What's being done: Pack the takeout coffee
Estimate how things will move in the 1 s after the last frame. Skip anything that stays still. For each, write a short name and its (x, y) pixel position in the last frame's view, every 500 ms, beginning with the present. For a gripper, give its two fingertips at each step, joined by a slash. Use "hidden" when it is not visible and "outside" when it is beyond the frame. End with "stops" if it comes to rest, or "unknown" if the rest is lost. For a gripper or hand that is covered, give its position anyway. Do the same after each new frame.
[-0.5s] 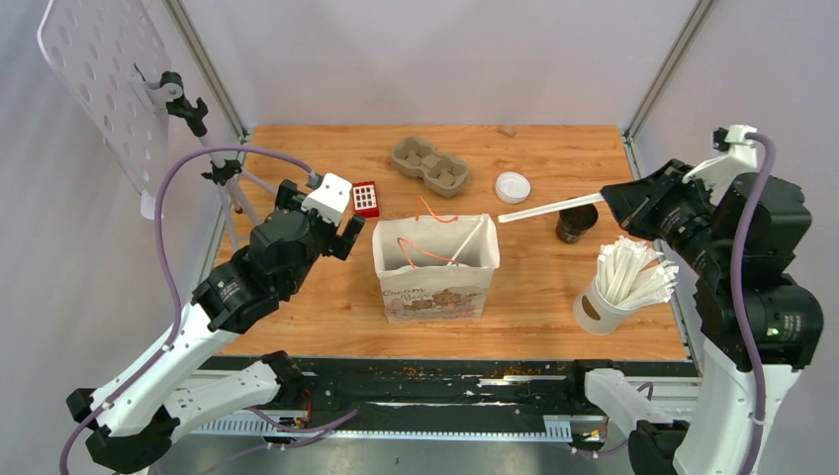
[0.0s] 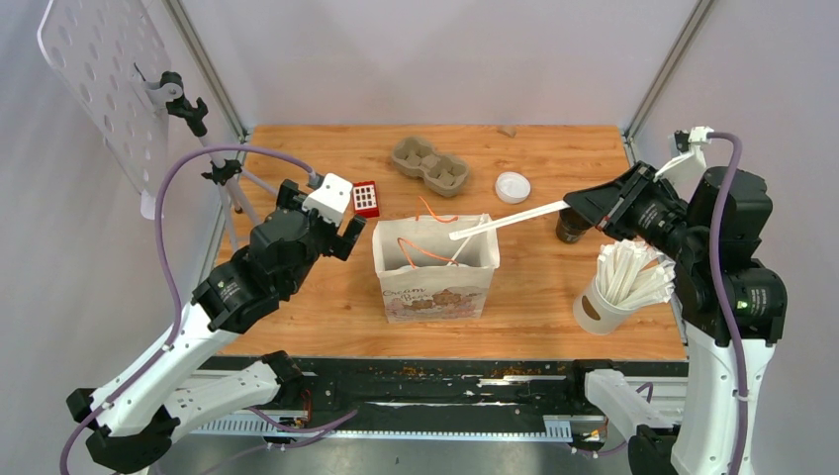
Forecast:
white paper-wrapped straw: (511, 219) (480, 226) (467, 242)
robot's right gripper: (567, 194)/(567, 194) (527, 197)/(527, 197) (494, 191)/(519, 201)

